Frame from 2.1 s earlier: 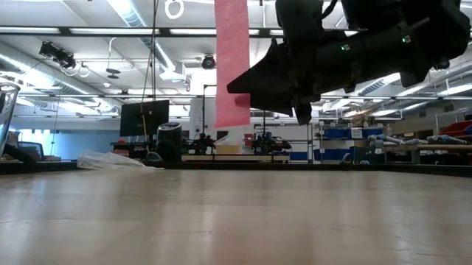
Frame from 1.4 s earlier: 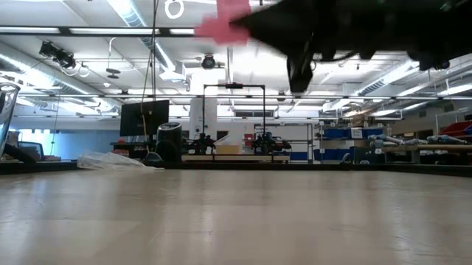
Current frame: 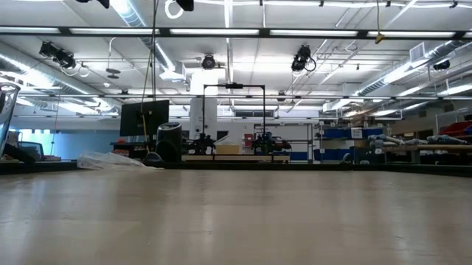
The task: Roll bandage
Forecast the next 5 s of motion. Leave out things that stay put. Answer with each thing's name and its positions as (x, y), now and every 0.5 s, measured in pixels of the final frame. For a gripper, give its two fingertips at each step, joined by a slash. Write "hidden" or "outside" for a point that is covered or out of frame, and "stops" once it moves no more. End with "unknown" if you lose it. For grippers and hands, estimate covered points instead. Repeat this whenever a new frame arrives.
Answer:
pink bandage roll: hidden hidden hidden (249, 18) (244, 74) (239, 129) (240, 130) (241, 132) (240, 138) (238, 146) (239, 146)
robot's left gripper: outside outside outside (247, 4)/(247, 4) (253, 32)/(253, 32) (226, 77)/(226, 77) (191, 67)/(191, 67) (181, 59)/(181, 59) (180, 58)/(179, 57) (186, 84)/(185, 84) (232, 116)/(229, 133)
robot's right gripper: outside outside outside outside outside outside outside (200, 25)/(208, 32) (205, 42)/(215, 52) (218, 70)/(221, 73) (217, 69)/(219, 72)

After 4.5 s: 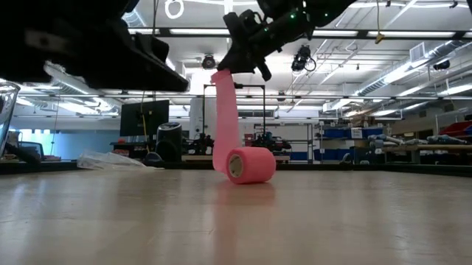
pink bandage roll: (238, 146) (239, 146) (240, 147) (240, 147) (240, 147) (243, 149) (243, 150) (251, 139) (239, 49) (229, 26) (234, 63)
robot's left gripper: (186, 84)/(185, 84) (232, 116)/(229, 133) (237, 137)/(236, 159) (245, 145)/(243, 165) (242, 140)/(238, 158) (241, 147)/(236, 165) (250, 154)/(246, 166) (262, 137)/(262, 139) outside outside outside
robot's right gripper: (218, 70)/(221, 73) (217, 69)/(219, 72) (216, 68)/(218, 70) (215, 67)/(217, 69) (214, 65)/(216, 68) (213, 64)/(215, 66) (212, 62)/(214, 64) (214, 63)/(216, 65) (217, 53)/(223, 61) (224, 57)/(230, 71) (236, 69)/(241, 80)

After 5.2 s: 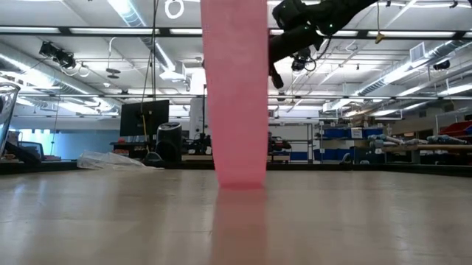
pink bandage roll: (237, 82) (232, 87) (188, 87) (207, 77) (226, 67) (230, 48) (220, 18) (214, 13) (214, 28) (219, 27) hidden
robot's left gripper: outside outside outside outside outside outside outside (193, 13)/(193, 13) (198, 37)/(198, 38) (209, 38)/(209, 38) outside
robot's right gripper: (232, 63)/(238, 76) outside/(247, 12) (265, 27)/(263, 38) (241, 58)/(240, 74) (229, 87)/(243, 99) (231, 117)/(233, 120) outside outside outside outside outside

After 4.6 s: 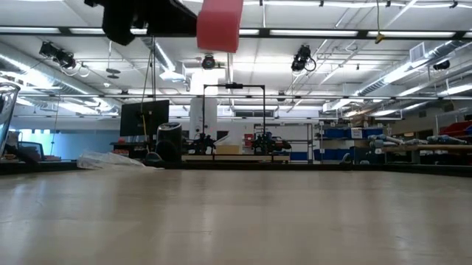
pink bandage roll: (220, 26) hidden (231, 13) (233, 33) (231, 79) (218, 55) (219, 48) (219, 40) hidden hidden hidden
robot's left gripper: (209, 29)/(209, 29) outside outside outside outside outside outside outside outside (195, 9)/(195, 9) outside
robot's right gripper: outside outside (214, 26)/(215, 27) (213, 29)/(222, 42) (229, 11)/(235, 26) (259, 10)/(257, 26) (233, 48)/(237, 66) (210, 74)/(213, 87) outside outside outside

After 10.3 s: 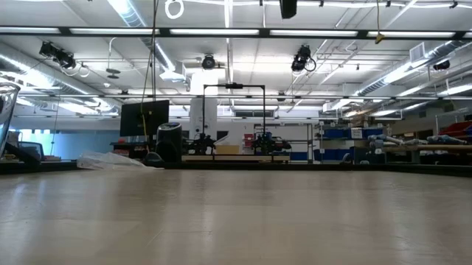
pink bandage roll: hidden hidden hidden hidden hidden hidden hidden hidden (195, 35) (173, 84) (144, 145)
robot's left gripper: outside outside outside outside outside outside outside outside (197, 19)/(197, 20) (157, 79)/(156, 79) (140, 148)/(137, 149)
robot's right gripper: outside outside outside outside outside outside outside outside outside/(274, 6) (282, 26)/(283, 39) (281, 34)/(282, 47)

